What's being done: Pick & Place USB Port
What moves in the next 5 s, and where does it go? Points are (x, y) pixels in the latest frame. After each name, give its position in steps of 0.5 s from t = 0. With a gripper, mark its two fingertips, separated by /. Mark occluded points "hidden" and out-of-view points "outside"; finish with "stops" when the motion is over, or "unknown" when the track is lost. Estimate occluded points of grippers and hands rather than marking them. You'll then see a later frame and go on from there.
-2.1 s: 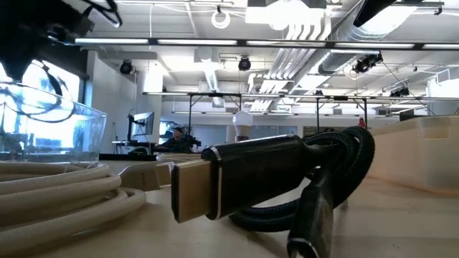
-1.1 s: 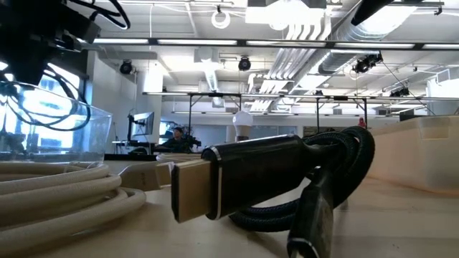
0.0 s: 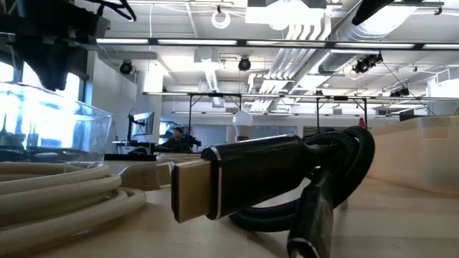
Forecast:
coiled white cable: (184, 158) (184, 158) (184, 158) (184, 158) (184, 158) (184, 158) (184, 158) (184, 158) (184, 157) (184, 154) (195, 118)
robot's left gripper: (64, 89)/(56, 91) (115, 80)/(109, 84) (161, 81)/(155, 83) (181, 116)/(168, 121) (196, 113)/(184, 117) (207, 126)/(199, 130) (211, 130)/(203, 134) (206, 156)/(197, 159) (206, 167)/(199, 169) (207, 167)/(207, 167) (223, 127)/(223, 127)
robot's right gripper: (357, 20)/(354, 25) (352, 11)/(347, 18) (350, 9)/(345, 16) (350, 9)/(345, 16) (348, 9)/(344, 15) (349, 8)/(345, 15) (349, 8)/(344, 15) (347, 18)/(342, 23) (345, 34)/(339, 36) (340, 33)/(335, 35) outside

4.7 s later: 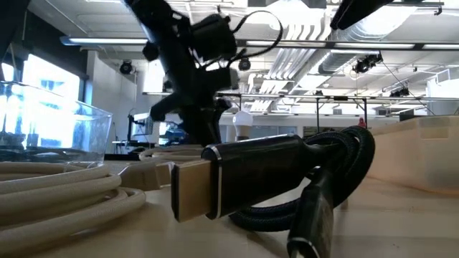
coiled white cable: (184, 153) (202, 95) hidden hidden hidden hidden hidden hidden hidden (204, 1) (203, 1)
robot's left gripper: (218, 154)/(217, 155) (232, 96)/(232, 96) outside outside outside outside outside outside outside outside outside
robot's right gripper: (339, 28)/(333, 27) outside outside outside outside outside outside outside outside outside outside

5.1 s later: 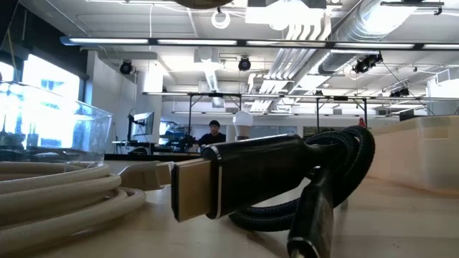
coiled white cable: (203, 1) (202, 3) (243, 17) (291, 34) (363, 57) (420, 62) (437, 57) (442, 66) (435, 75) (432, 108) hidden
robot's left gripper: outside outside outside outside (203, 3)/(195, 8) (197, 21)/(187, 29) (183, 50)/(169, 58) (169, 71)/(155, 78) (171, 71)/(157, 78) (169, 72)/(155, 79) (165, 71)/(151, 78)
robot's right gripper: outside outside outside (309, 15)/(308, 12) (388, 40)/(387, 39) outside outside outside outside outside/(450, 55) (412, 57)/(406, 56)

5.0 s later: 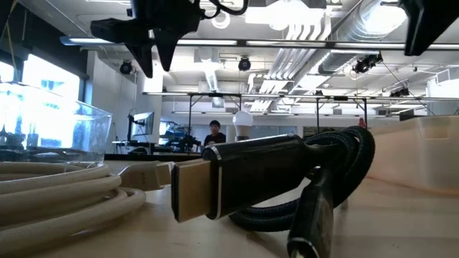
coiled black cable: hidden hidden hidden hidden hidden hidden hidden (311, 93) (319, 30) (305, 12) (289, 22)
robot's left gripper: (165, 71)/(151, 78) (165, 67)/(151, 73) (161, 56)/(148, 62) (164, 52)/(150, 58) (164, 52)/(150, 58) (162, 53)/(149, 59) (161, 51)/(147, 57) (148, 21)/(136, 25) outside outside outside
robot's right gripper: (412, 57)/(406, 56) (323, 72)/(324, 73) (299, 107)/(304, 108) (301, 147)/(303, 145) (303, 160)/(305, 158) (306, 170)/(306, 169) (305, 168)/(305, 168) (294, 106)/(294, 106) (288, 13)/(288, 13) outside (252, 13)/(252, 13)

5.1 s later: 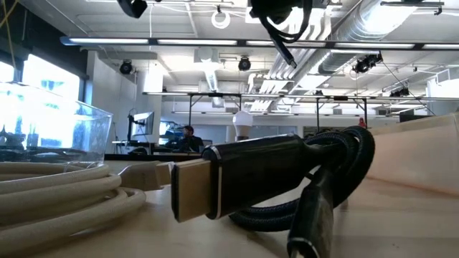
coiled black cable: (285, 25) (285, 23) (287, 22) (288, 22) (289, 23) (289, 23) (286, 26) (279, 34) (251, 44) (198, 42) (170, 27)
robot's left gripper: outside outside outside outside outside outside outside outside (244, 8)/(244, 8) (182, 6)/(182, 6) outside
robot's right gripper: (252, 12)/(252, 13) (251, 10)/(251, 11) (252, 9)/(252, 10) (252, 10)/(252, 10) (253, 10)/(252, 11) (253, 10)/(252, 11) (253, 10)/(251, 13) (255, 31)/(253, 37) (274, 59)/(277, 55) (287, 70)/(290, 66) (288, 70)/(291, 67)

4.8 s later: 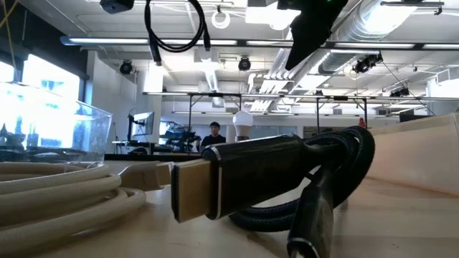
coiled black cable: (176, 26) (161, 28) (145, 30) (130, 32) (81, 62) (31, 92) (30, 107) (47, 140) (50, 150) stops
robot's left gripper: outside outside outside outside (67, 36)/(66, 36) (33, 63)/(33, 63) (38, 72)/(36, 72) (56, 70)/(44, 70) (85, 51)/(72, 51) (109, 30)/(97, 31) (125, 42)/(117, 50)
robot's right gripper: (287, 70)/(291, 66) (288, 71)/(292, 67) (289, 71)/(293, 68) (289, 71)/(292, 68) (287, 74)/(291, 71) (277, 88)/(281, 85) (270, 88)/(273, 86) (269, 88)/(272, 86) (269, 88)/(272, 87) (284, 58)/(276, 74) (313, 90)/(308, 88)

